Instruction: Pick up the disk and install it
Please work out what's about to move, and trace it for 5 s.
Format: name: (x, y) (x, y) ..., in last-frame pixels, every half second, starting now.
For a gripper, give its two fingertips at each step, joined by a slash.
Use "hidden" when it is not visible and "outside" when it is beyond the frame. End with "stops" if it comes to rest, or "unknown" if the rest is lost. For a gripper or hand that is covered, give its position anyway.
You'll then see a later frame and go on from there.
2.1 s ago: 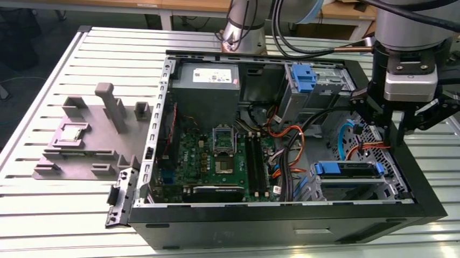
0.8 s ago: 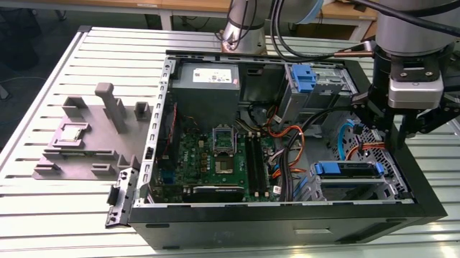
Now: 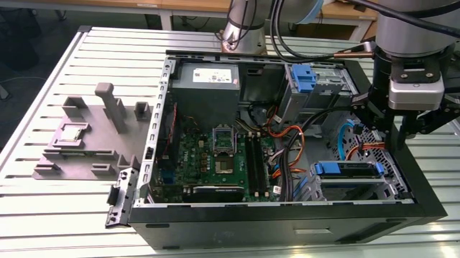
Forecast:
black two-finger gripper: (390, 150)/(396, 151) (390, 150)/(397, 150) (391, 149)/(397, 150) (392, 148)/(397, 149) (390, 149)/(396, 150) (389, 150)/(395, 151) (388, 151)/(394, 152) (387, 152)/(392, 153) (385, 154)/(391, 157) (383, 156)/(388, 159) (381, 158)/(386, 161)

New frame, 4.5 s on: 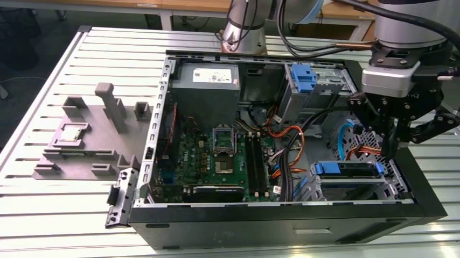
orange-red SATA power cable: (367, 151) (365, 152) (364, 153) (363, 153) (362, 153) (361, 153) (360, 153) (359, 153) stops
black two-finger gripper: (383, 156)/(388, 159) (381, 158)/(386, 161) (380, 159)/(384, 163) (378, 160)/(382, 163) (376, 160)/(380, 164) (375, 160)/(378, 165) (373, 160)/(376, 165) (370, 160)/(374, 165) (368, 160)/(371, 165) (366, 160)/(369, 165) (364, 160)/(367, 165)

